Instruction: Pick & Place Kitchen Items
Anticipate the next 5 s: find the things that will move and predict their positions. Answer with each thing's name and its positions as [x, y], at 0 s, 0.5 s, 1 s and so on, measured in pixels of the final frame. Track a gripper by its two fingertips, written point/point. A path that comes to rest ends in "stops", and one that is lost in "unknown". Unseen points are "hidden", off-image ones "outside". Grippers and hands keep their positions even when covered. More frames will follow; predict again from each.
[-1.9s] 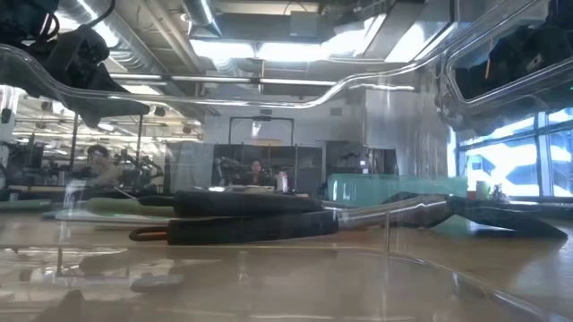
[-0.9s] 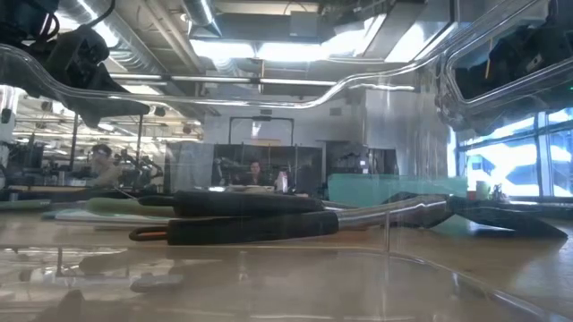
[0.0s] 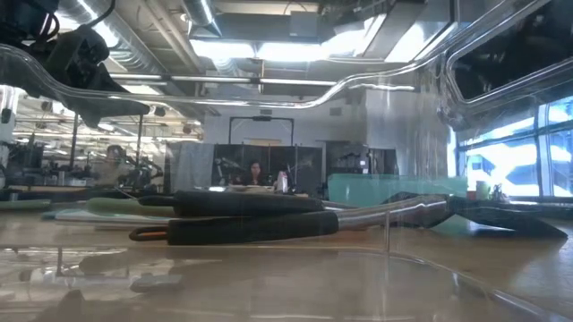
robot's left gripper: [151, 112]/[151, 110] [153, 111]/[153, 110] [154, 108]/[154, 107] [148, 18]/[148, 15] [170, 2]/outside outside [231, 47]/[231, 45] [216, 129]/[217, 128] [225, 178]/[232, 172] [241, 190]/[249, 185] [239, 214]/[247, 213]
robot's right gripper: [441, 47]/[441, 47] [450, 51]/[450, 52] [456, 61]/[456, 62] outside outside outside outside/[366, 18] [348, 10]/[352, 39] [344, 19]/[349, 49] stops

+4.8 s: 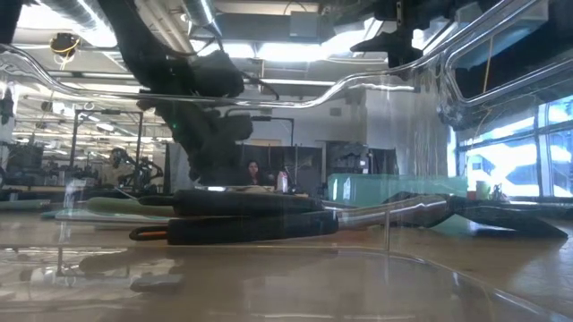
black slotted spatula: hidden hidden hidden [235, 105] [236, 101] [251, 58] [287, 18] hidden hidden hidden hidden
green-handled utensil: [157, 207] [157, 207] [162, 207] [166, 207] stops
white and teal utensil: [127, 217] [127, 217] [120, 217] [112, 217] stops
robot's left gripper: [240, 207]/[248, 204] [237, 216]/[244, 215] [241, 200]/[244, 197] [262, 107]/[264, 102] [259, 106]/[261, 100] [269, 46]/[269, 38] [271, 4]/outside outside outside outside outside
robot's right gripper: [344, 20]/[349, 50] [344, 21]/[349, 50] [343, 22]/[349, 50] [343, 23]/[348, 51] [343, 23]/[348, 51] [339, 26]/[345, 53] [309, 13]/[315, 38] outside/[359, 16] outside outside outside

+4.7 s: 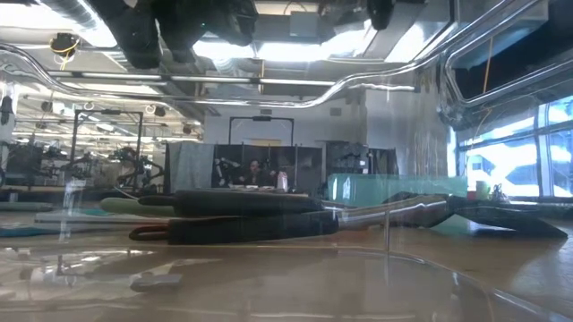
black slotted spatula: hidden hidden hidden hidden [303, 75] [276, 94] [274, 92] [272, 85] [279, 93] stops
robot's left gripper: outside outside outside [275, 7]/outside [275, 70]/[274, 53] [258, 78]/[258, 70] [250, 92]/[249, 89] [250, 107]/[248, 102] [249, 119]/[250, 117] [245, 120]/[245, 118] [242, 99]/[242, 97]
robot's right gripper: outside outside outside outside [360, 59]/[360, 59] [366, 64]/[366, 64] [366, 61]/[366, 61] [362, 57]/[362, 58] [367, 64]/[367, 64] [368, 65]/[368, 65] [373, 55]/[380, 65]

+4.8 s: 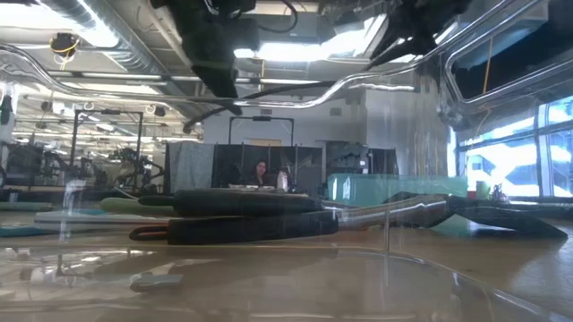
black slotted spatula: [279, 91] [288, 95] [321, 109] [353, 134] [350, 157] [341, 161] [345, 161] [345, 172] [349, 175] [356, 177] [356, 177]
teal plastic bin: [397, 202] [397, 202] [397, 202] [397, 202] [397, 202] [392, 202] [380, 201] [380, 201] [382, 201] [389, 201] [389, 201]
robot's left gripper: [241, 110]/[240, 108] [243, 107]/[242, 105] [287, 116]/[287, 115] [297, 151]/[299, 150] [294, 163]/[297, 162] [264, 159]/[266, 158] [290, 156]/[291, 156] [295, 176]/[297, 176] [306, 169]/[308, 175] [335, 130]/[343, 135] [338, 136]/[339, 135]
robot's right gripper: [370, 60]/[374, 66] [384, 44]/[394, 59] [401, 14]/[408, 32] [423, 2]/[427, 22] [428, 13]/[433, 32] [428, 13]/[433, 32] [428, 14]/[433, 32] [428, 16]/[433, 34] stops

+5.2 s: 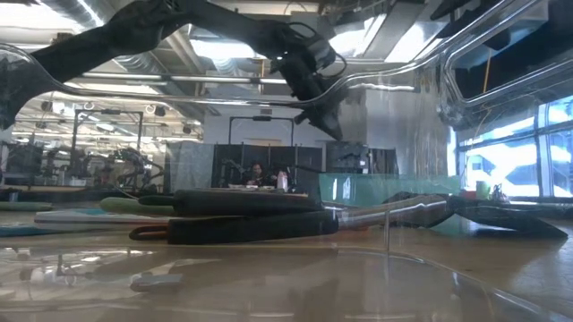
black slotted spatula: [356, 177] [356, 177] [356, 177] [346, 177] [337, 177] stops
robot's left gripper: [340, 135]/[340, 135] [338, 150]/[338, 150] [334, 171]/[334, 171] [324, 183]/[324, 183] [340, 132]/[340, 132] [281, 112]/[283, 111] [227, 123]/[232, 121] [199, 128]/[204, 125] [201, 167]/[209, 164] [194, 196]/[201, 196] [193, 214]/[198, 217]
robot's right gripper: [430, 20]/[435, 37] [429, 21]/[435, 38] [429, 21]/[435, 38] [430, 20]/[435, 38] [430, 21]/[435, 38] [437, 30]/[442, 46] [438, 32]/[444, 48] [433, 36]/[440, 51] [429, 42]/[436, 56] stops

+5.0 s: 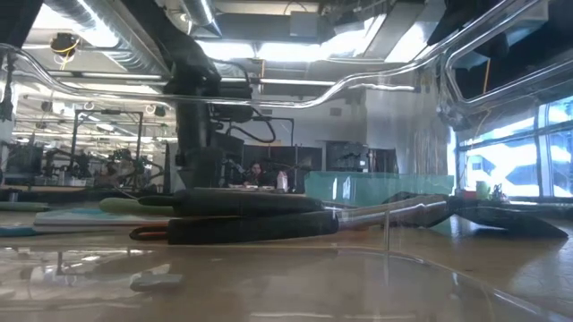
black serving spoon: [143, 197] [143, 197] [139, 156] [252, 91] [321, 38] [327, 38] [334, 38] [355, 61] [376, 95] [358, 110] [353, 133]
robot's left gripper: [193, 214]/[198, 217] [195, 204]/[198, 205] [214, 132]/[218, 131] [285, 41]/[288, 33] outside outside outside outside [291, 19]/outside [290, 10]/outside [284, 25]/outside
robot's right gripper: [427, 46]/[434, 59] [427, 45]/[434, 59] [428, 45]/[434, 59] [401, 9]/[403, 29] outside outside/[332, 3] outside/[315, 7] outside/[313, 2] [336, 39]/[336, 48] [330, 90]/[330, 90] [334, 132]/[332, 133]

